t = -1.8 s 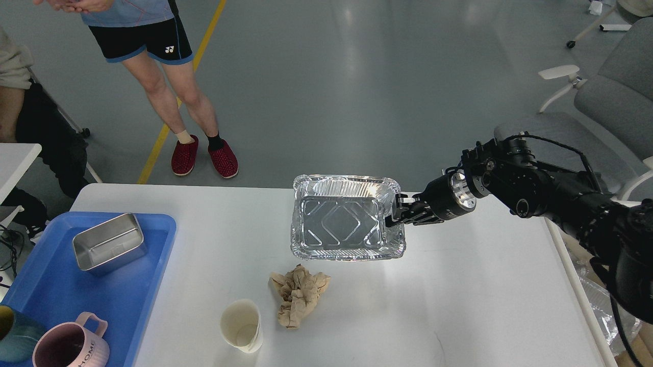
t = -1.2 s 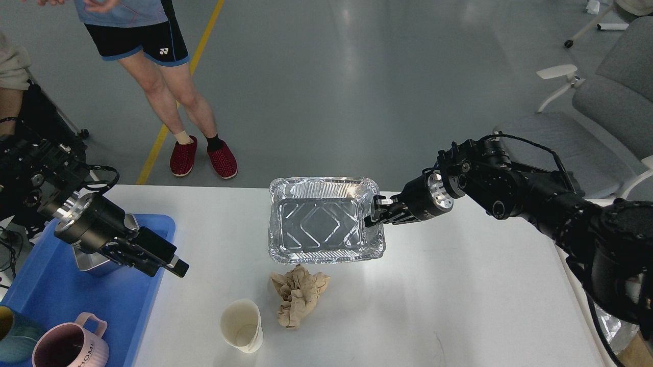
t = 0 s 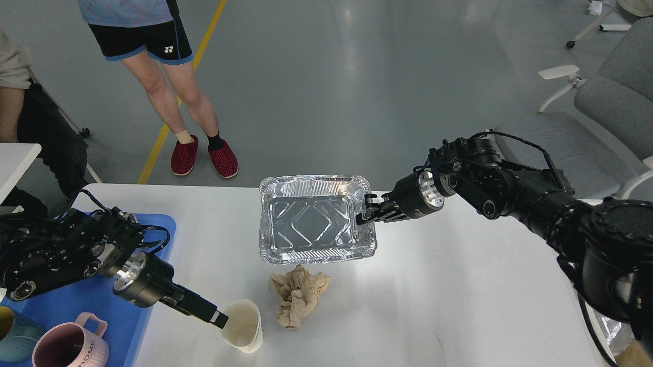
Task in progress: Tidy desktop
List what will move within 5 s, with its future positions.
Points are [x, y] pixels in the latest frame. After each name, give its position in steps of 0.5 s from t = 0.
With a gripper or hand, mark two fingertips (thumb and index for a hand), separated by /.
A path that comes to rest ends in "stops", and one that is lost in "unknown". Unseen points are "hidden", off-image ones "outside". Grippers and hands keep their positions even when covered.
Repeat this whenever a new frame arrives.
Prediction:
aluminium foil tray: [317, 219] [312, 220] [311, 221] [309, 222] [309, 223] [310, 224] [308, 226] [299, 228] [295, 224] stops
white paper cup: [242, 326] [242, 326] [244, 333] [245, 342] [218, 313] [177, 248] [153, 151] [200, 165] [300, 171] [311, 207] [320, 235]
robot's left gripper: [227, 319]/[203, 308] [245, 318]/[227, 310] [246, 326]/[240, 323] [236, 334]/[236, 334] [225, 308]/[225, 307] [162, 233]/[162, 233] [132, 127]/[131, 126] [171, 143]/[171, 143] [287, 149]/[287, 149] [310, 179]/[307, 176] [313, 186]/[299, 172]
robot's right gripper: [353, 220]/[353, 220] [350, 221]/[350, 221] [347, 222]/[347, 222] [345, 222]/[345, 222] [346, 222]/[346, 222] [346, 222]/[346, 222] [344, 224]/[344, 224] [337, 225]/[337, 225] [332, 220]/[332, 220] stops

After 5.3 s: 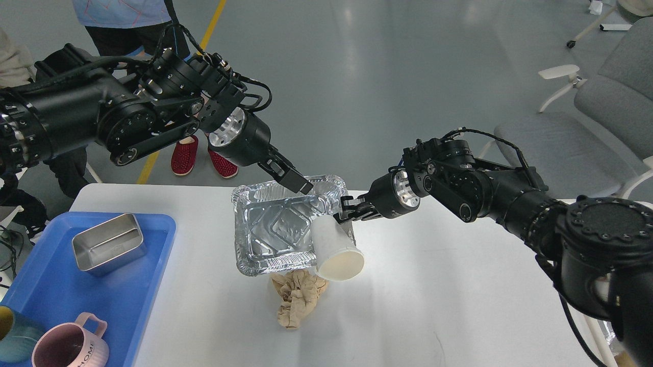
aluminium foil tray: [293, 225] [293, 222] [293, 222] [314, 215] [325, 209] [324, 207] [320, 209] [315, 209] [310, 212] stops
white paper cup: [337, 249] [338, 243] [336, 242] [349, 235] [357, 230] [354, 229] [349, 229] [345, 230] [339, 233] stops
crumpled brown paper: [299, 295] [299, 295] [299, 295] [299, 295] [299, 295] [299, 295] [299, 295] [299, 295] [309, 294] [311, 295] [278, 295]
hand on the left: outside [60, 4]/[56, 9] outside [67, 3]/[51, 2] [52, 10]/[54, 13] [36, 9]/[50, 24] outside outside outside outside [114, 3]/[103, 6]
robot's left gripper: [314, 186]/[297, 168] [303, 172]/[284, 156] [211, 99]/[187, 92] [57, 99]/[30, 100] [63, 103]/[37, 103] [162, 201]/[142, 194] [260, 274]/[242, 262] [291, 298]/[274, 286] [316, 303]/[306, 296] [315, 304]/[315, 304] [290, 309]/[290, 309]
robot's right gripper: [331, 220]/[331, 220] [331, 218]/[331, 218] [331, 217]/[331, 217] [349, 212]/[349, 212] [363, 206]/[363, 206] [361, 205]/[361, 205] [357, 205]/[357, 205] [353, 205]/[353, 205] [346, 208]/[346, 208] stops

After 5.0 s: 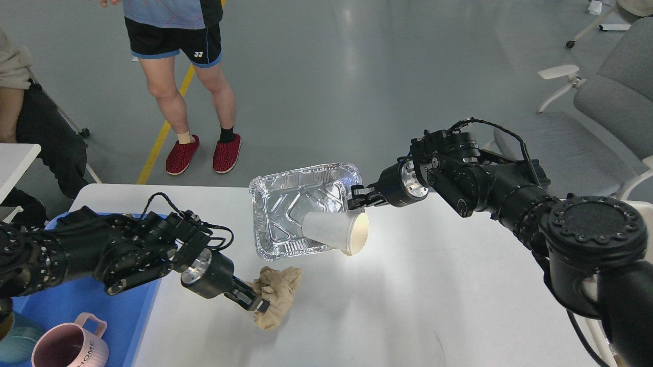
aluminium foil tray: [307, 211] [308, 211] [305, 212] [303, 211] [303, 209] [303, 208] [304, 208] [304, 209] [313, 207] [403, 184] [529, 212]
white paper cup: [336, 231] [333, 232] [329, 233] [327, 231] [328, 229] [328, 228] [329, 228] [330, 228] [337, 226] [411, 205] [528, 235]
crumpled brown paper: [274, 295] [170, 241] [113, 158] [191, 142] [269, 186] [292, 195] [295, 196] [292, 198] [298, 197] [374, 181] [509, 198]
hand on the left: [114, 3]/[103, 6] outside outside [75, 3]/[59, 3] [64, 1]/[56, 2] outside [68, 3]/[72, 8] [84, 3]/[74, 6] [81, 14]/[91, 22] [76, 16]/[86, 24] [73, 20]/[82, 26]
hand on the right: outside outside outside [91, 4]/[81, 6] [87, 1]/[80, 3] outside [85, 3]/[78, 7] outside [103, 31]/[111, 40] [97, 30]/[105, 41] [88, 18]/[89, 28]
robot's left gripper: [284, 308]/[283, 308] [186, 263]/[186, 262] [106, 161]/[106, 160] [180, 147]/[179, 146] [263, 197]/[262, 196] [300, 214]/[285, 200] [313, 200]/[291, 182] [296, 99]/[271, 99] [171, 49]/[183, 81] [142, 84]/[165, 113] [131, 94]/[156, 121]
robot's right gripper: [346, 204]/[346, 204] [347, 205]/[347, 205] [346, 205]/[346, 205] [341, 203]/[341, 203] [341, 202]/[341, 202] [341, 201]/[341, 201] [342, 201]/[342, 201] [342, 201]/[342, 201] [343, 204]/[343, 204] [424, 188]/[424, 188] [552, 219]/[552, 219]

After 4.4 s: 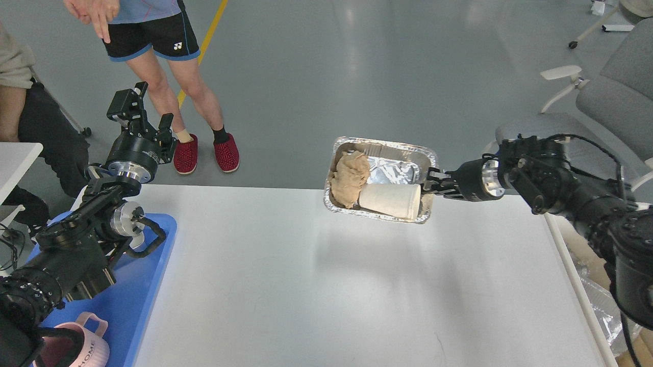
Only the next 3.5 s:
aluminium foil tray: [381, 179] [507, 207] [624, 239] [637, 282] [624, 306] [621, 316] hidden hidden
white paper cup: [391, 200] [507, 230] [615, 263] hidden hidden hidden hidden hidden
crumpled brown paper: [350, 178] [485, 195] [610, 216] [620, 257] [601, 286] [596, 299] hidden hidden
hand on the right: [99, 33]/[108, 43] [90, 20]/[92, 30] [82, 9]/[78, 19] [85, 11]/[79, 21] [92, 14]/[85, 23] [97, 14]/[89, 24] [101, 9]/[92, 19] [105, 5]/[96, 15]
robot's left gripper: [143, 84]/[166, 113] [132, 93]/[157, 121] [127, 98]/[153, 125] [127, 100]/[153, 127] [127, 100]/[153, 127] [124, 98]/[151, 124] [123, 96]/[152, 121] [133, 110]/[164, 133]
robot's right gripper: [399, 188]/[399, 188] [533, 213]/[533, 213] [631, 270]/[631, 270] outside outside outside/[639, 244] [540, 127]/[507, 156] [471, 113]/[437, 139]

